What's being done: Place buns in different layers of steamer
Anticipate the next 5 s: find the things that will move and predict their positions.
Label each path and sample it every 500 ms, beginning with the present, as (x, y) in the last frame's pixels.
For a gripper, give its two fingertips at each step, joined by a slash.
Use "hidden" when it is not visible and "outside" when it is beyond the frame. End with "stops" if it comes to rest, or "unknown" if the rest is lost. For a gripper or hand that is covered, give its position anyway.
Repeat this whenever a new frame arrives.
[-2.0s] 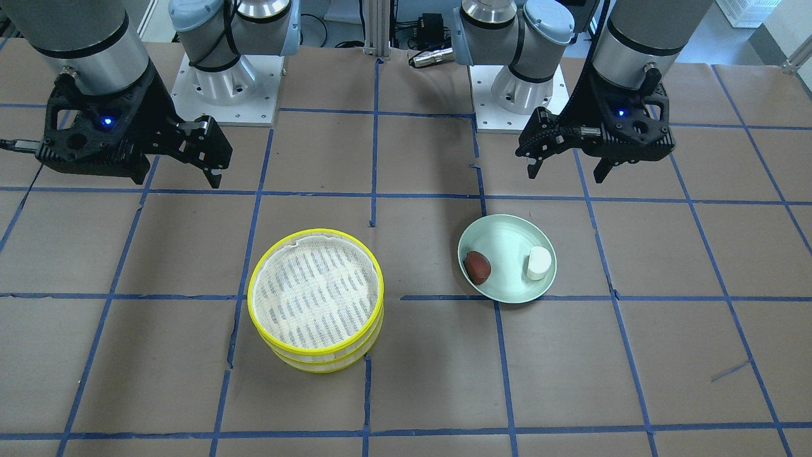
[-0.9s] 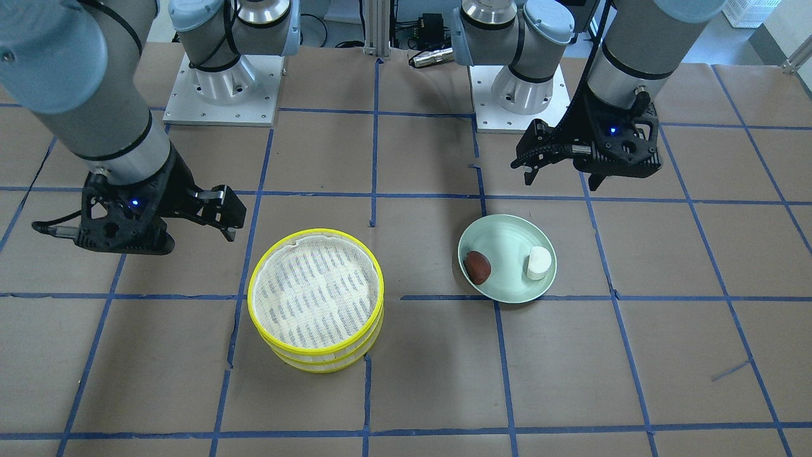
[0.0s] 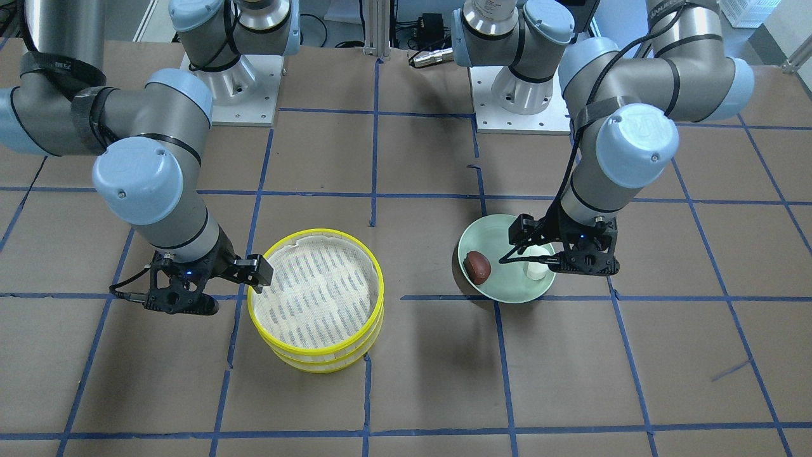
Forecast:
yellow-rimmed steamer layer: (316, 294) (315, 294) (313, 293) (306, 290) (253, 274) (200, 258) (143, 243) (97, 233) (97, 233) (100, 233) (161, 243)
white bun: (539, 263) hidden hidden hidden hidden hidden (516, 265) (447, 266) (398, 285) (352, 302) (358, 306)
robot's left gripper: (571, 251)/(521, 247) (563, 262)/(517, 259) (556, 262)/(512, 259) (551, 258)/(511, 255) (543, 257)/(520, 256) (538, 260)/(535, 260) (521, 254)/(518, 254) (436, 249)/(434, 249) (361, 262)/(359, 262) (369, 259)/(346, 260) (415, 264)/(364, 262)
robot's right gripper: (259, 286)/(208, 282) (267, 288)/(220, 283) (261, 288)/(236, 286) (258, 280)/(254, 280) (265, 269)/(260, 269) (197, 261)/(192, 261) (61, 234)/(55, 234) (23, 229)/(17, 230) (23, 230)/(17, 230) (24, 228)/(18, 228) (42, 229)/(35, 229)

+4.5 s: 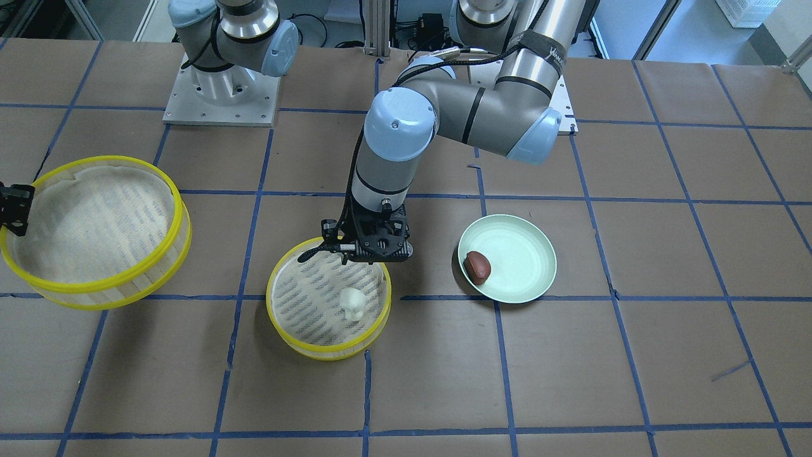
yellow-rimmed steamer layer: (96, 232) (157, 242) (218, 252) (285, 276) (321, 288) (329, 283) stops
brown bun: (477, 267) (477, 267) (477, 267) (477, 267) (478, 268) (479, 270) (485, 270) (493, 270) (495, 266) (494, 257) (495, 256)
robot's left gripper: (367, 260)/(347, 260) (410, 263)/(359, 261) (501, 276)/(452, 271) (507, 265)/(463, 262) (500, 262)/(465, 260) (488, 264)/(476, 263) (491, 268)/(488, 268) (499, 265)/(495, 264) (499, 254)/(495, 254) (497, 245)/(493, 245) (500, 245)/(495, 245)
robot's right gripper: (24, 228)/(18, 228) (37, 228)/(31, 228) (134, 239)/(128, 238) (231, 260)/(226, 259) (270, 274)/(265, 273) (274, 263)/(270, 262) (274, 261)/(269, 260) (270, 264)/(265, 263) (269, 266)/(265, 266) stops

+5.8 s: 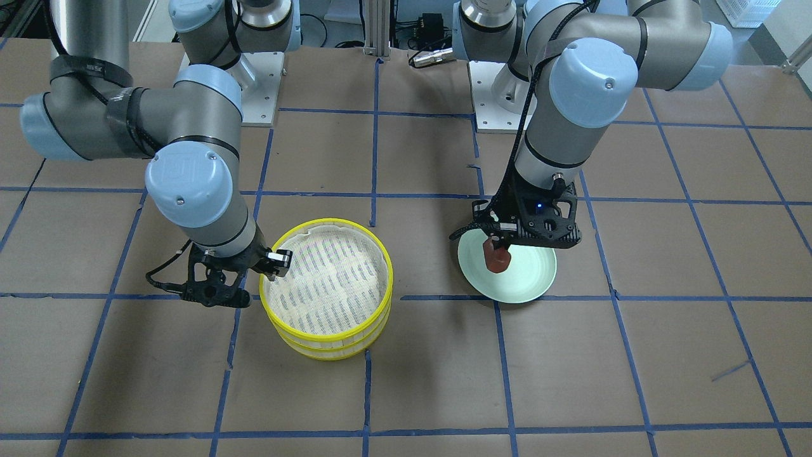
brown bun: (497, 256) (462, 256) (427, 256) (391, 259) (355, 262) (345, 264) stops
robot's left gripper: (501, 245)/(496, 245) (480, 245)/(476, 245) (420, 245)/(416, 245) (350, 254)/(344, 254) (374, 255)/(333, 251) (515, 262)/(459, 254) (589, 205)/(530, 202) (586, 198)/(528, 194) (581, 197)/(523, 192) stops
robot's right gripper: (270, 273)/(246, 269) (229, 223)/(168, 214) (223, 168)/(158, 160) (226, 177)/(160, 170) (224, 179)/(157, 177) stops

